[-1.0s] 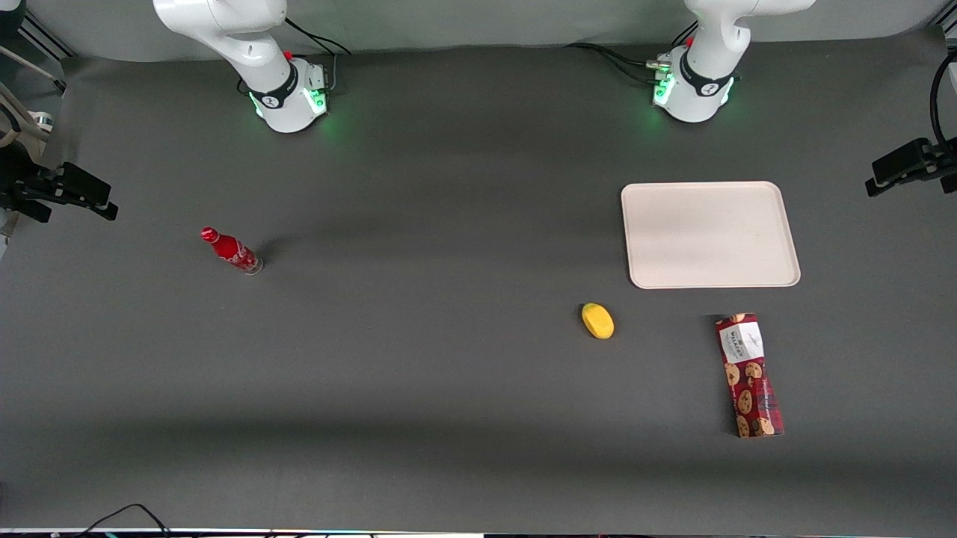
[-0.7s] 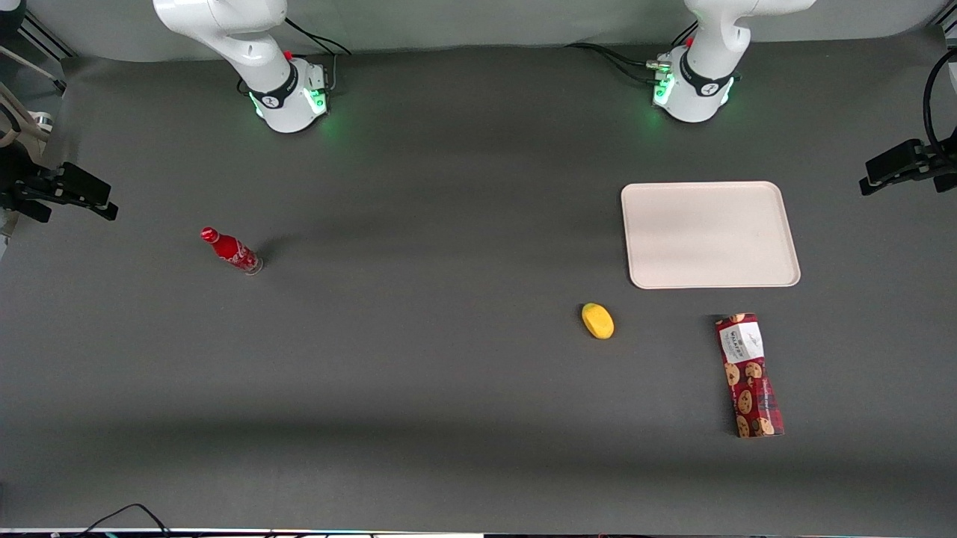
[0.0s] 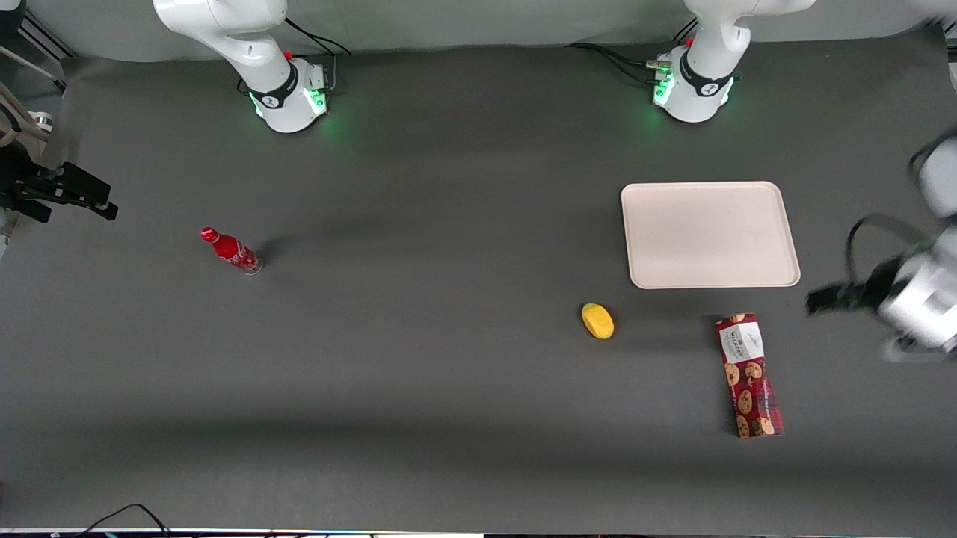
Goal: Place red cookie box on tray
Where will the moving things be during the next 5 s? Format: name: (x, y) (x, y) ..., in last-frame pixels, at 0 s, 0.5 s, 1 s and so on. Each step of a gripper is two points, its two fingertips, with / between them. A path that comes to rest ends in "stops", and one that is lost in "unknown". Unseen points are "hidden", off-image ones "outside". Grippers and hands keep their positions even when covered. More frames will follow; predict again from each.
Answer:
red cookie box: (749, 375) (749, 375) (749, 375) (783, 331) (818, 285) (844, 245) (819, 233) (795, 221) (779, 217) (778, 224) (778, 226)
right gripper: (810, 294)/(809, 309) (751, 358)/(752, 370) (734, 368)/(736, 380) (773, 324)/(775, 336) (813, 279)/(815, 292) (842, 238)/(845, 252) (815, 224)/(817, 237) (787, 209)/(789, 221) (769, 202)/(770, 214) (769, 208)/(770, 220) (779, 218)/(781, 230)

